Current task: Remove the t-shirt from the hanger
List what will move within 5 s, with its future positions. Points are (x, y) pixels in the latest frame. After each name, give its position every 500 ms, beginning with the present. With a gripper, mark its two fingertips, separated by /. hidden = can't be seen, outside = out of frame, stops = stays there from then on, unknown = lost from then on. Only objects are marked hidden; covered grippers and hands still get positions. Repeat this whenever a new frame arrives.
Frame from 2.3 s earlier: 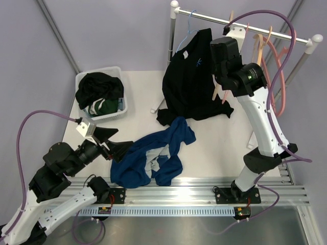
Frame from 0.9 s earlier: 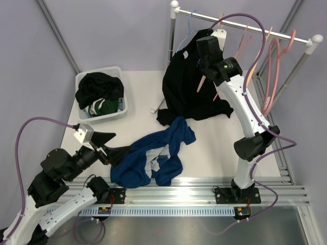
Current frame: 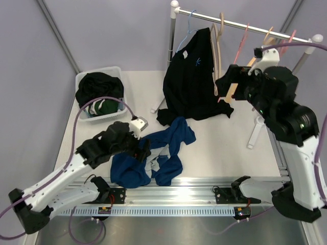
blue t-shirt: (152, 155) (153, 155) (148, 145) (115, 88) (106, 90) (107, 92) stops
beige plastic hanger: (217, 56) (214, 56) (211, 55) (210, 54) (210, 51) (211, 53) stops
robot's left gripper: (137, 142)/(151, 153) (139, 154)/(154, 163) (146, 159)/(147, 159) (100, 82)/(101, 82) (88, 70)/(88, 70) (96, 75)/(97, 75) (96, 86)/(97, 86) (93, 90)/(102, 88) (84, 83)/(102, 78) (101, 63)/(101, 63) (106, 84)/(107, 84)
robot's right gripper: (217, 81)/(240, 81) (217, 113)/(235, 107) (226, 126)/(243, 116) (215, 146)/(226, 133) (219, 158)/(228, 142) (223, 163)/(232, 146) (223, 163)/(232, 146) (222, 163)/(232, 146) (222, 163)/(232, 146) (222, 163)/(231, 146) (220, 166)/(228, 148)

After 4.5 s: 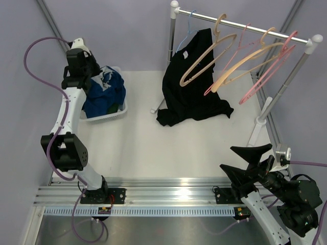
black t-shirt: (193, 85) (193, 85) (193, 85) (193, 85) (193, 85) (193, 85) (193, 85) (193, 85) (191, 84) (189, 81) (186, 80)
blue wire hanger: (191, 41) (191, 41) (191, 41) (191, 41) (191, 41) (191, 41) (191, 41) (191, 42) (190, 39) (187, 32) (183, 31)
robot's left gripper: (98, 66)/(98, 66) (107, 82)/(107, 82) (106, 87)/(107, 87) (88, 77)/(105, 71) (126, 90)/(142, 91) (147, 63)/(162, 71) (163, 64)/(175, 70) (171, 65)/(175, 67) (170, 63)/(170, 63) (167, 55)/(167, 55) (163, 56)/(163, 56)
robot's right gripper: (222, 163)/(231, 146) (220, 165)/(229, 147) (219, 166)/(228, 148) (218, 157)/(229, 142) (214, 140)/(228, 132) (222, 146)/(235, 137) (221, 151)/(234, 140) (220, 152)/(233, 140) (220, 153)/(232, 141) (220, 153)/(232, 141) (217, 151)/(230, 139)

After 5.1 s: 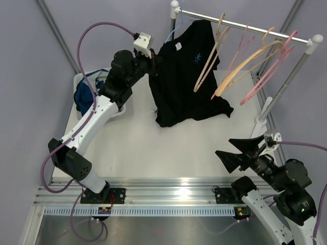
black t-shirt: (185, 80) (174, 94) (156, 108) (157, 125) (156, 132) (162, 132) (169, 130) (174, 128) (177, 124) (182, 122) (188, 125)
blue wire hanger: (182, 31) (170, 53) (157, 70) (163, 96) (167, 104) (176, 104) (189, 102) (201, 99) (209, 94) (205, 92) (201, 92)
light orange hanger: (249, 62) (249, 62) (251, 63) (252, 65) (253, 66) (255, 67) (256, 67) (257, 67) stops
thick pink hanger: (269, 68) (269, 68) (270, 68) (270, 69) (270, 69) (271, 69) (272, 70) (273, 71) (274, 72) stops
robot's left gripper: (162, 57)/(162, 57) (151, 75)/(151, 75) (130, 96)/(130, 96) (136, 119)/(136, 119) (139, 126)/(139, 127) (137, 123)/(146, 136) (136, 124)/(145, 141) (136, 134)/(136, 134) (130, 122)/(131, 122) (119, 113)/(120, 113) (137, 119)/(140, 120)
robot's right gripper: (217, 150)/(229, 139) (216, 137)/(230, 127) (209, 93)/(223, 84) (175, 92)/(190, 79) (156, 90)/(173, 80) (163, 89)/(163, 89) (189, 81)/(189, 80) (201, 76)/(201, 76) (220, 73)/(220, 73) (230, 72)/(230, 72) (223, 66)/(223, 66)

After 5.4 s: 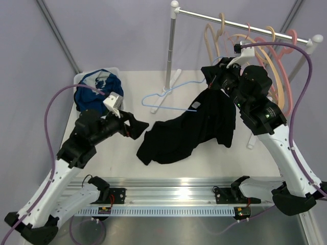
black t-shirt: (192, 131) (189, 141) stops
blue wire hanger: (188, 92) (175, 99) (172, 101) (169, 104) (168, 105) (169, 109) (167, 110) (163, 105) (167, 87) (179, 55) (186, 46)
robot's left gripper: (134, 115)/(148, 123) (112, 98)/(130, 112) (139, 83)/(154, 94) (157, 91)/(164, 97) (163, 98)/(163, 98) (166, 103)/(166, 103) (162, 102)/(162, 102) (160, 100)/(160, 100) (162, 83)/(162, 83) (174, 47)/(174, 47) (181, 40)/(182, 40)
robot's right gripper: (204, 68)/(205, 68) (181, 74)/(181, 74) (176, 76)/(177, 76) (171, 78)/(172, 78) (168, 80)/(169, 80) (161, 86)/(175, 79) (173, 84)/(192, 78) (188, 82)/(208, 78) (218, 96)/(239, 92) (232, 113)/(250, 108) (230, 119)/(247, 113)

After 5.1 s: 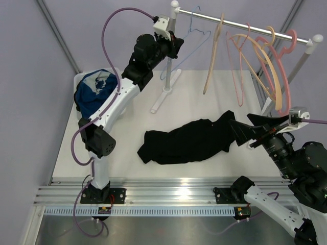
black t-shirt: (189, 141) (189, 141) (189, 141) (189, 141) (189, 141) (182, 144) (146, 125) (109, 90) (99, 67) (97, 81) (100, 90)
blue wire hanger: (187, 45) (191, 45) (195, 47) stops
robot's left gripper: (182, 39)/(182, 40) (182, 44)/(185, 45) (155, 57)/(173, 65) (172, 111)/(184, 127) (191, 134)/(201, 148) (192, 142)/(193, 143) (143, 114)/(144, 114) (92, 68)/(92, 67) (83, 20)/(83, 20) (82, 65)/(82, 65) (92, 85)/(92, 85)
robot's right gripper: (230, 119)/(248, 113) (233, 121)/(250, 114) (230, 122)/(247, 115) (227, 124)/(243, 115) (233, 128)/(249, 117) (233, 128)/(249, 117) (232, 129)/(248, 118) (217, 136)/(230, 124) (219, 143)/(231, 128) (214, 140)/(226, 127) (210, 140)/(222, 126)

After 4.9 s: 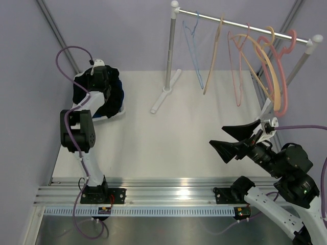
blue t-shirt: (100, 94) (102, 93) (104, 92) (107, 93) (109, 94) (109, 94) (108, 94) stops
black t-shirt: (99, 90) (103, 87) (106, 86) (108, 87) (109, 87) (108, 87) (106, 88) (105, 89) stops
white laundry basket: (100, 95) (102, 93) (104, 92) (106, 93) (108, 94) (108, 94) (107, 94) stops
robot's left gripper: (88, 85)/(89, 85) (100, 80)/(100, 80) (99, 81)/(99, 81) (90, 82)/(104, 81) (91, 69)/(101, 67) (128, 56)/(128, 56) (115, 78)/(115, 78) (116, 81)/(116, 81) (112, 80)/(120, 80) (105, 69)/(120, 68) (97, 65)/(97, 65)

